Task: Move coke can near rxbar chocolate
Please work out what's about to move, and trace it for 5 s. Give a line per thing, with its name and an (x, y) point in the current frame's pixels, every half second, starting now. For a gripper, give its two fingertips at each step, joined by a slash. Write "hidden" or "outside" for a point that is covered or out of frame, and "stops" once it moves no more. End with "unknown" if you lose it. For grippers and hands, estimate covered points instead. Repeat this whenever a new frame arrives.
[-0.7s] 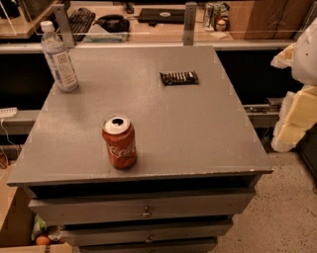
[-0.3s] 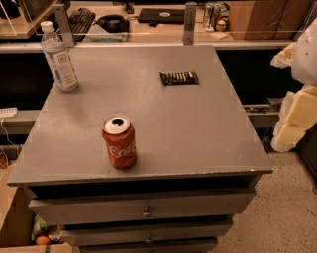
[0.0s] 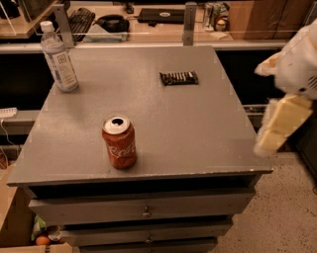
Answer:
red coke can: (119, 142) (119, 142) (119, 142) (118, 141) (115, 140) (125, 126) (135, 112) (136, 105) (143, 103) (196, 79) (219, 69)
robot gripper with yellow fingers: (261, 152)/(257, 71) (190, 163)/(185, 91) (145, 171)/(139, 102) (120, 174)/(114, 110) (110, 172)/(104, 117) (118, 152)/(115, 106) (127, 131)/(126, 95) (129, 126)/(128, 89) (135, 123)/(135, 86) (183, 96)/(190, 62) (204, 82)/(215, 54)

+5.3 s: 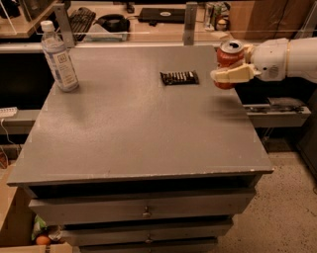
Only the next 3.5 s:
red coke can: (228, 65) (227, 66) (226, 68) (224, 68) (221, 67) stops
robot gripper with yellow fingers: (213, 76)/(225, 52) (212, 75)/(224, 54) (212, 74)/(224, 57) (210, 75)/(221, 58) (205, 79)/(217, 56) (204, 82)/(216, 53) (211, 83)/(221, 50) (248, 96)/(265, 45)

